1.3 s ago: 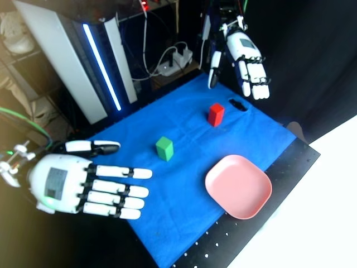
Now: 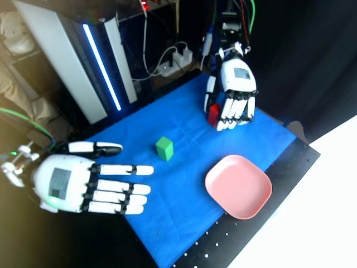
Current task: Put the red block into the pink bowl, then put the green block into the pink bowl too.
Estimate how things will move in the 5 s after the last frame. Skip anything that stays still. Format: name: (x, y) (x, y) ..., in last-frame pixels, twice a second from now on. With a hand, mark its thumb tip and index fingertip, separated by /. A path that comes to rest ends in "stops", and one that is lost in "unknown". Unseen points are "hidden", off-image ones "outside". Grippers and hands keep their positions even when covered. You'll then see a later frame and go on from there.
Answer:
red block: (215, 115) (216, 112) (229, 124) (237, 148) (238, 174) (237, 179) stops
left robot hand: (121, 149)/(153, 170) (122, 149)/(153, 171) (123, 149)/(153, 174) (125, 151)/(155, 175) (126, 152)/(156, 175) (129, 146)/(162, 166) (132, 139)/(168, 155) (146, 141)/(182, 146) (156, 146)/(184, 145) (170, 150)/(194, 149) (194, 158)/(219, 156)
right robot hand: (206, 111)/(219, 130) (210, 111)/(219, 125) (221, 122)/(233, 140) (227, 144)/(241, 164) (226, 155)/(255, 184) (218, 130)/(253, 153) (209, 97)/(246, 109) (204, 87)/(242, 97) stops

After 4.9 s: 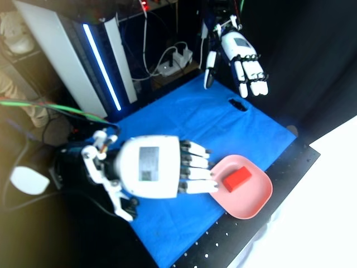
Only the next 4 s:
red block: (237, 179) (237, 179) (237, 179) (237, 179) (242, 178) (245, 178) stops
left robot hand: (187, 155)/(210, 154) (223, 169)/(254, 166) (224, 181)/(254, 183) (223, 177)/(265, 187) (223, 167)/(278, 185) (206, 148)/(269, 169) (175, 136)/(227, 161) (142, 131)/(174, 161) (116, 127)/(132, 162)
right robot hand: (206, 88)/(244, 97) (205, 88)/(246, 98) (204, 89)/(244, 99) (205, 89)/(244, 99) (205, 89)/(244, 99) (206, 88)/(246, 96) (203, 82)/(248, 87) (198, 73)/(247, 77) (193, 66)/(247, 68)

